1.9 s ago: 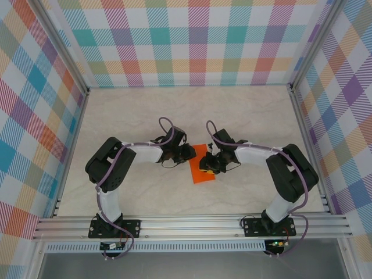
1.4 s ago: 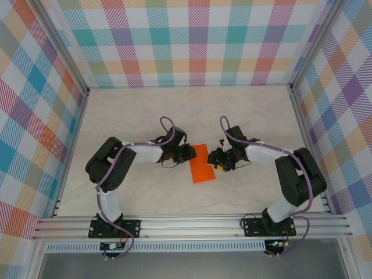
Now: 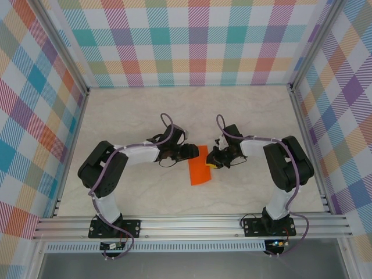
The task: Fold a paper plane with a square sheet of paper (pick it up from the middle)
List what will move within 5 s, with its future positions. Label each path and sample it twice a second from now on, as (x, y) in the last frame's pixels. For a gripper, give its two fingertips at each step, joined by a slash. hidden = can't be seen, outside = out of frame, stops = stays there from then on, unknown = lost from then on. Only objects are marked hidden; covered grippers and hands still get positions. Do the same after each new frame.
robot's left gripper: (190, 157)/(198, 155) (191, 169)/(203, 174) (199, 176)/(210, 185) (203, 176)/(207, 179) (204, 179)/(204, 179) (202, 176)/(202, 176) (201, 176)/(201, 176) (200, 175)/(200, 175) (195, 172)/(195, 172) stops
robot's right gripper: (206, 164)/(207, 165) (206, 166)/(207, 166) (206, 166)/(207, 166) (206, 166)/(207, 167) (206, 166)/(208, 168) (209, 155)/(211, 156) (202, 151)/(203, 152) (202, 157)/(203, 158) stops

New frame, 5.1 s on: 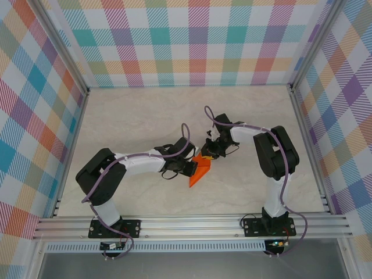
robot's right gripper: (202, 157)/(204, 158) (202, 157)/(204, 158) (202, 157)/(204, 158) (208, 151)/(211, 153) (201, 170)/(202, 170) (198, 173)/(199, 173) (201, 176)/(202, 176) (200, 167)/(201, 168) (203, 169)/(204, 170) (207, 167)/(208, 168) (209, 165)/(210, 166)

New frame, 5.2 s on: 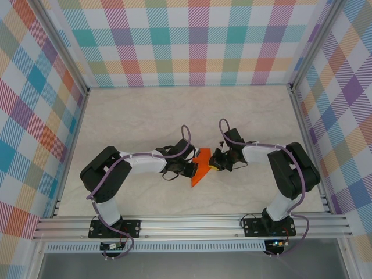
robot's right gripper: (210, 166)/(210, 166) (211, 164)/(212, 165) (198, 175)/(198, 176) (198, 177)/(199, 177) (195, 180)/(196, 181) (194, 181)/(195, 181) (192, 183)/(193, 184) (190, 186)/(191, 186) (206, 169)/(209, 171) stops

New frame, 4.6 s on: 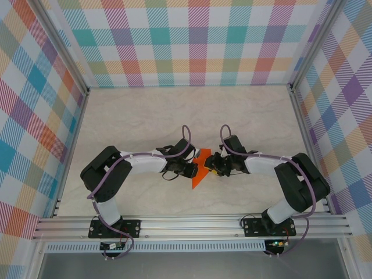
robot's left gripper: (194, 172)/(195, 173) (194, 172)/(195, 173) (193, 172)/(195, 173) (189, 168)/(195, 170) (183, 166)/(187, 167) (189, 175)/(196, 178) (190, 177)/(201, 182) (189, 177)/(201, 183) (191, 178)/(199, 183) (192, 179)/(196, 181) (193, 179)/(195, 180)

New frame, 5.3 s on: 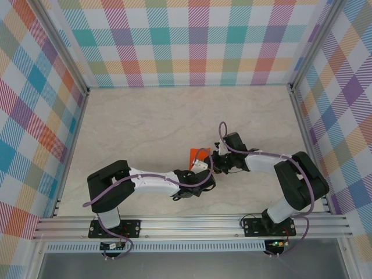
robot's left gripper: (193, 180)/(193, 180) (192, 180)/(192, 180) (190, 177)/(190, 177) (191, 175)/(191, 175) (188, 175)/(192, 175) (186, 175)/(194, 178) (189, 173)/(196, 177) (187, 175)/(192, 177) (189, 176)/(190, 176) stops
robot's right gripper: (202, 166)/(204, 168) (204, 159)/(210, 162) (201, 166)/(204, 168) (193, 164)/(196, 165) (194, 164)/(199, 167) (195, 164)/(199, 166) (195, 163)/(198, 165) (195, 163)/(197, 165) (195, 164)/(197, 165) (198, 161)/(202, 163) (200, 160)/(203, 161)

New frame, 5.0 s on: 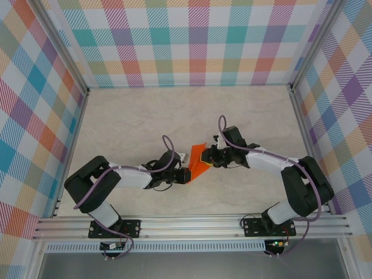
robot's right gripper: (200, 160)/(203, 161) (193, 163)/(195, 164) (192, 162)/(194, 163) (195, 162)/(197, 163) (193, 162)/(195, 163) (193, 162)/(195, 163) (196, 161)/(198, 162) (194, 159)/(196, 160) (193, 161)/(195, 162) stops

